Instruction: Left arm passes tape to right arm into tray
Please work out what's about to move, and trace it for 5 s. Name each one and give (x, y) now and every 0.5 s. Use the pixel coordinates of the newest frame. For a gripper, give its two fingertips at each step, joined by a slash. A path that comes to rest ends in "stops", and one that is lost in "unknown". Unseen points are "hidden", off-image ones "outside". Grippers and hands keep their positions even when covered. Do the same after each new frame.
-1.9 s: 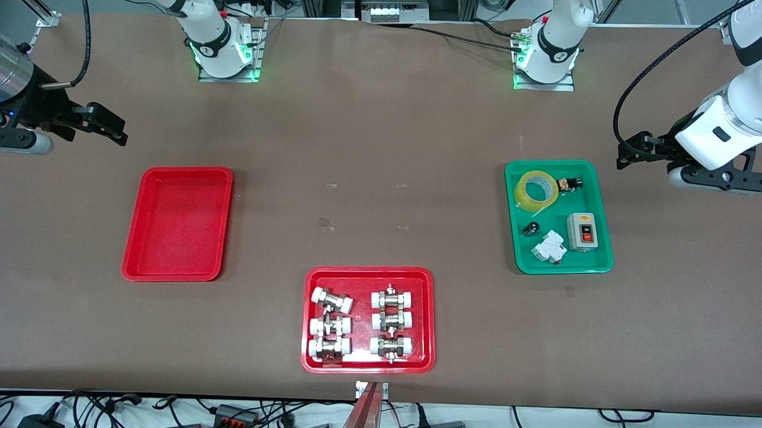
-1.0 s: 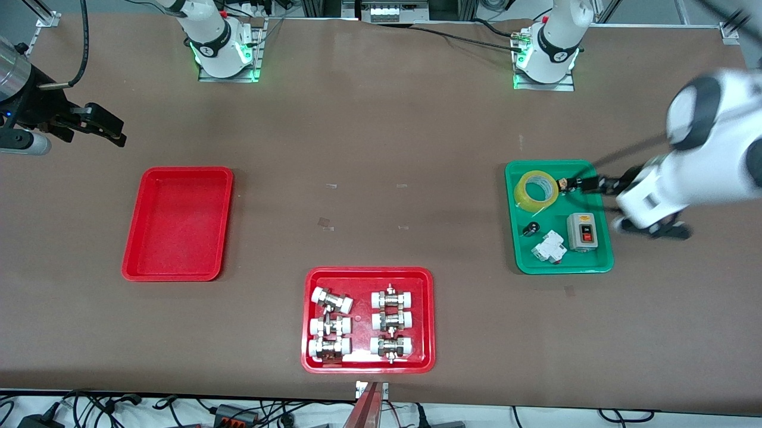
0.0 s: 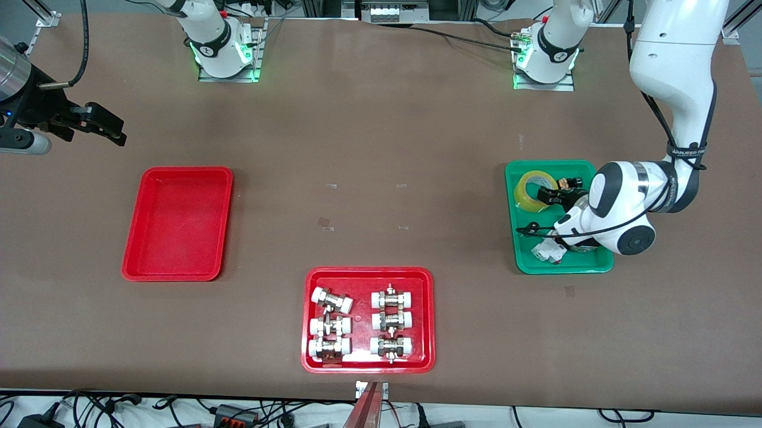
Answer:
yellow tape roll: (536, 190) (536, 190) (536, 190) (543, 188) (550, 186) (499, 195) (444, 206) (389, 216) (353, 214) (326, 209) (318, 204)
robot's left gripper: (541, 190)/(571, 192) (538, 187)/(567, 188) (541, 186)/(559, 186) (547, 186)/(554, 186) (563, 184)/(571, 185) (590, 161)/(599, 164) (525, 179)/(534, 183) (408, 212)/(416, 214) (358, 205)/(366, 206) (341, 209)/(349, 211) (332, 204)/(339, 207)
robot's right gripper: (73, 137)/(122, 142) (73, 137)/(122, 142) (74, 137)/(122, 141) (74, 137)/(122, 141) (74, 135)/(122, 140) (73, 135)/(121, 140) (68, 138)/(111, 144) (112, 149)/(151, 149) (200, 170)/(227, 159) (249, 208)/(269, 187) (285, 219)/(306, 196)

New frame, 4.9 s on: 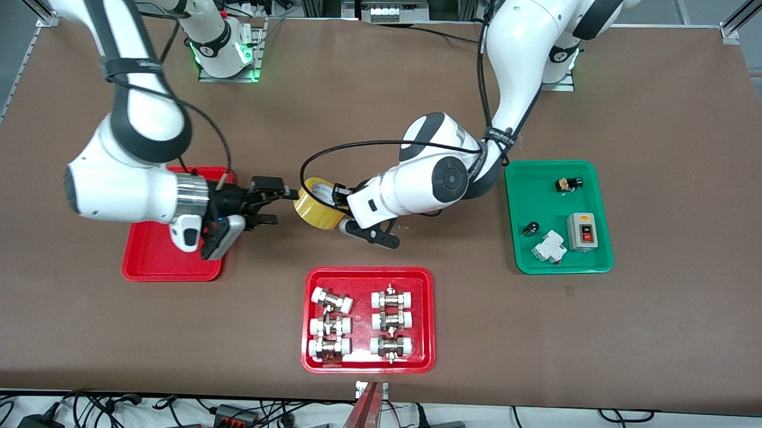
yellow tape roll: (318, 203) (317, 204) (318, 206) (318, 210) (294, 216) (241, 217) (206, 213) (196, 214) (191, 221) stops
robot's left gripper: (334, 204)/(341, 207) (330, 205)/(338, 208) (331, 206)/(338, 209) (329, 210)/(342, 215) (454, 237)/(489, 247) (618, 211)/(656, 237) (631, 182)/(680, 193) (622, 164)/(670, 171) (620, 157)/(667, 164) (625, 157)/(673, 164) (626, 158)/(674, 165)
robot's right gripper: (276, 219)/(296, 197) (297, 221)/(318, 198) (303, 218)/(318, 203) (305, 217)/(317, 203) (296, 222)/(308, 208) (218, 225)/(228, 216) (189, 220)/(195, 211) (176, 224)/(187, 209) (152, 240)/(174, 217) (115, 207)/(152, 193) (76, 151)/(122, 152)

